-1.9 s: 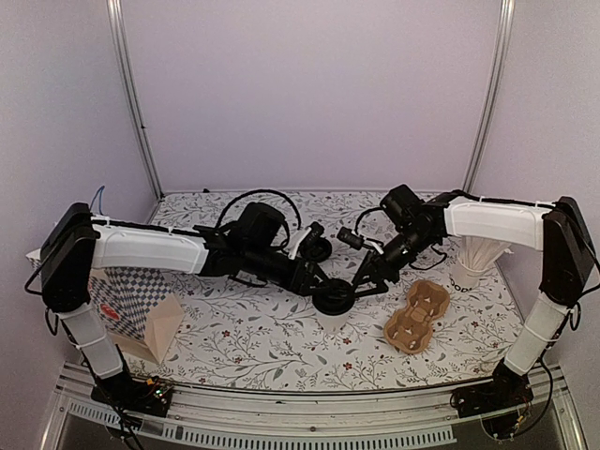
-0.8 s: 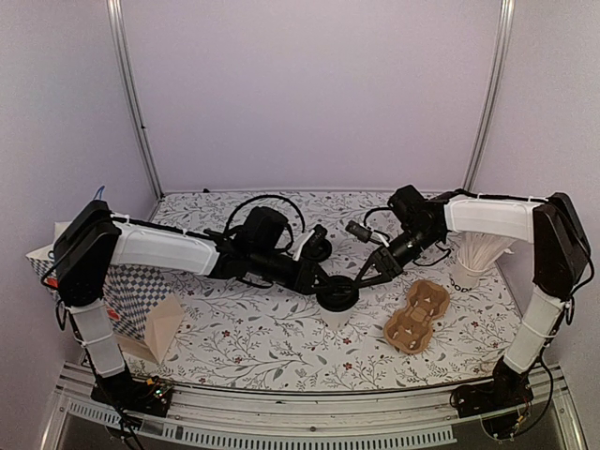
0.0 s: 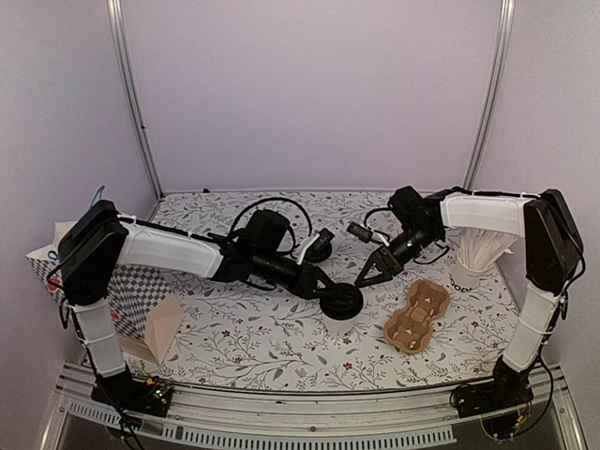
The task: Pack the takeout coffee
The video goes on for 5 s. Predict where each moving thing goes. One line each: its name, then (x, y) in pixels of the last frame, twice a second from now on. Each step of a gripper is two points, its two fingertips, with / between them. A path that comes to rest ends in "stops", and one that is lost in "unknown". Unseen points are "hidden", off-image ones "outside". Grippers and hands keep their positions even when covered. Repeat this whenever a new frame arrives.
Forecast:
white coffee cup with black lid: (340, 309) (340, 311) (340, 311) (340, 311) (340, 311) (340, 310) (342, 311) (347, 315) stops
robot's left gripper: (331, 290)/(339, 294) (332, 291)/(339, 294) (331, 292)/(338, 295) (333, 290)/(339, 293) (329, 286)/(339, 291) (319, 277)/(332, 284) (312, 302)/(330, 308) (314, 292)/(331, 296) (311, 277)/(328, 281) (318, 302)/(330, 314) (339, 337)/(345, 346)
robot's right gripper: (358, 284)/(361, 281) (363, 297)/(365, 295) (362, 298)/(364, 298) (363, 301)/(365, 302) (364, 294)/(367, 292) (368, 289)/(371, 283) (350, 292)/(350, 282) (357, 301)/(358, 290) (363, 310)/(364, 299) (364, 302)/(365, 287) (356, 298)/(355, 284)

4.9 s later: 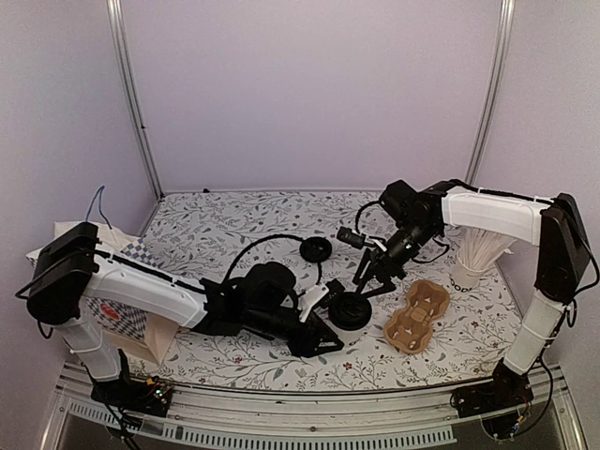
robot's left gripper: (337, 338)/(342, 346) (332, 313)/(340, 321) (324, 304)/(332, 312) (313, 308)/(325, 318) (308, 289)/(321, 289) (313, 292)/(323, 291) (314, 300)/(324, 299) (319, 299)/(328, 296) (320, 302)/(327, 299) (321, 294)/(326, 292) (316, 270)/(329, 268)
robot's right gripper: (357, 297)/(356, 283) (361, 302)/(360, 286) (366, 305)/(367, 289) (370, 304)/(372, 289) (360, 286)/(365, 277) (359, 287)/(363, 281) (366, 287)/(370, 282) (367, 294)/(371, 291) (367, 298)/(371, 295) (365, 302)/(369, 303) (367, 301)/(368, 297)

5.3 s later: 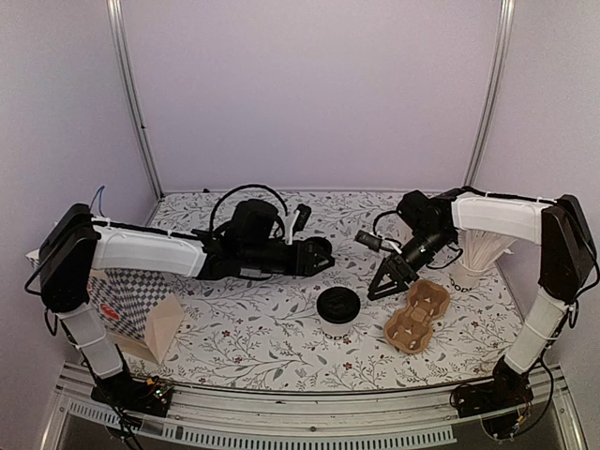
robot's left gripper: (318, 262)/(334, 262) (321, 294)/(340, 298) (326, 296)/(340, 298) (328, 296)/(341, 298) (329, 296)/(340, 298) (327, 291)/(339, 294) (317, 279)/(333, 285) (306, 273)/(323, 282) (300, 300)/(317, 308) (320, 294)/(335, 299) (317, 279)/(332, 284)
robot's right gripper: (370, 298)/(371, 292) (364, 295)/(367, 290) (360, 298)/(364, 296) (359, 297)/(360, 297) (358, 301)/(359, 302) (358, 299)/(360, 300) (362, 303)/(362, 301) (370, 293)/(369, 283) (358, 297)/(358, 277) (359, 310)/(358, 290) (370, 319)/(367, 299)

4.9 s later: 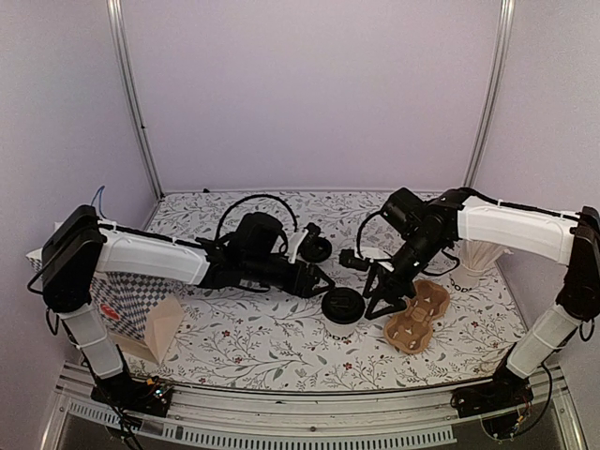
white coffee cup with black lid: (342, 314) (342, 314) (343, 315) (345, 317) (345, 317) (345, 314) (343, 307) (338, 300) (333, 298) (330, 297) (328, 296)
robot's left gripper: (318, 280)/(333, 285) (298, 292)/(315, 292) (310, 309)/(324, 306) (319, 281)/(331, 278) (312, 296)/(328, 297) (318, 324)/(332, 328) (310, 292)/(324, 294) (299, 303)/(314, 305) (293, 290)/(311, 295) (316, 268)/(330, 270) (320, 275)/(328, 276)
robot's right gripper: (367, 317)/(365, 297) (372, 301)/(371, 283) (361, 306)/(360, 288) (371, 317)/(370, 299) (372, 317)/(371, 298) (365, 313)/(363, 294) (374, 320)/(373, 299) (374, 317)/(373, 296) (363, 308)/(366, 289) (347, 297)/(352, 281) (344, 296)/(350, 286)

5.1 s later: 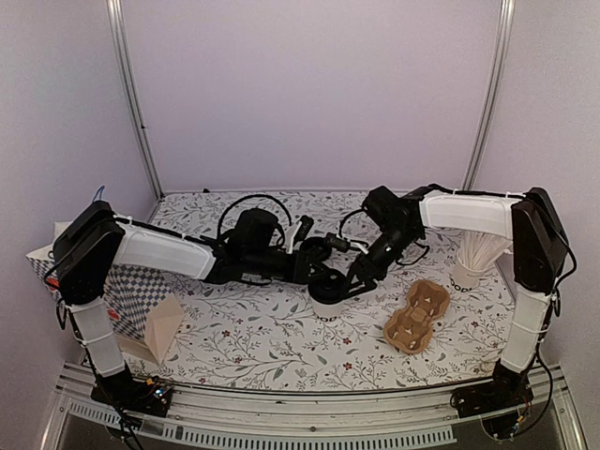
white coffee cup with black lid: (328, 295) (328, 297) (328, 297) (328, 295) (336, 282) (367, 244) (376, 232) stops
robot's left gripper: (320, 275)/(328, 275) (313, 266)/(328, 268) (289, 228)/(308, 231) (268, 237)/(288, 241) (265, 240)/(285, 244) (261, 236)/(281, 240) (258, 232)/(277, 236) (236, 185)/(257, 187) (151, 229)/(186, 230) (122, 242)/(156, 238) (119, 249)/(154, 249)
robot's right gripper: (344, 296)/(349, 287) (352, 277)/(357, 259) (337, 284)/(340, 256) (326, 299)/(328, 268) (327, 292)/(331, 265) (365, 232)/(376, 213) (370, 225)/(383, 209) (368, 224)/(384, 206) (391, 253)/(399, 226) (396, 271)/(399, 243) (396, 272)/(397, 244)

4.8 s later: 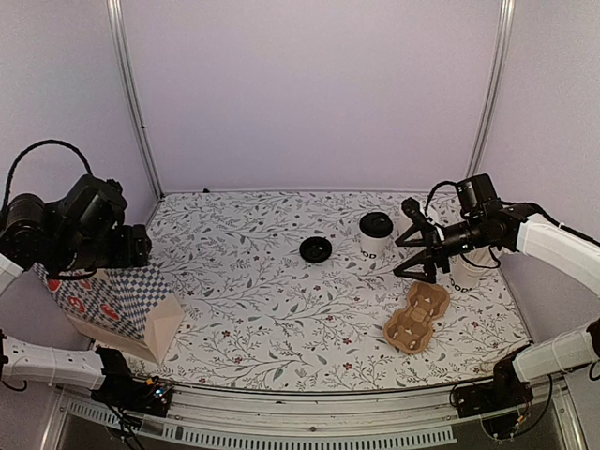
blue checkered paper bag: (111, 294) (146, 289) (186, 282) (217, 271) (217, 246) (211, 253) (200, 267) (191, 271) (162, 277) stops
robot's left gripper: (114, 247)/(151, 246) (151, 250)/(170, 253) (224, 219)/(224, 219) (287, 203)/(294, 204) (266, 164)/(287, 171) (234, 166)/(256, 175) (227, 174)/(245, 177) (227, 166)/(243, 159) (186, 131)/(197, 118) (110, 169)/(136, 151) (86, 204)/(123, 188)
robot's right gripper: (396, 272)/(398, 243) (396, 273)/(399, 245) (394, 275)/(399, 248) (395, 278)/(397, 253) (405, 280)/(403, 256) (400, 284)/(396, 260) (349, 253)/(347, 227) (261, 290)/(254, 257) (253, 302)/(244, 268) (285, 310)/(275, 274) (293, 306)/(286, 270)

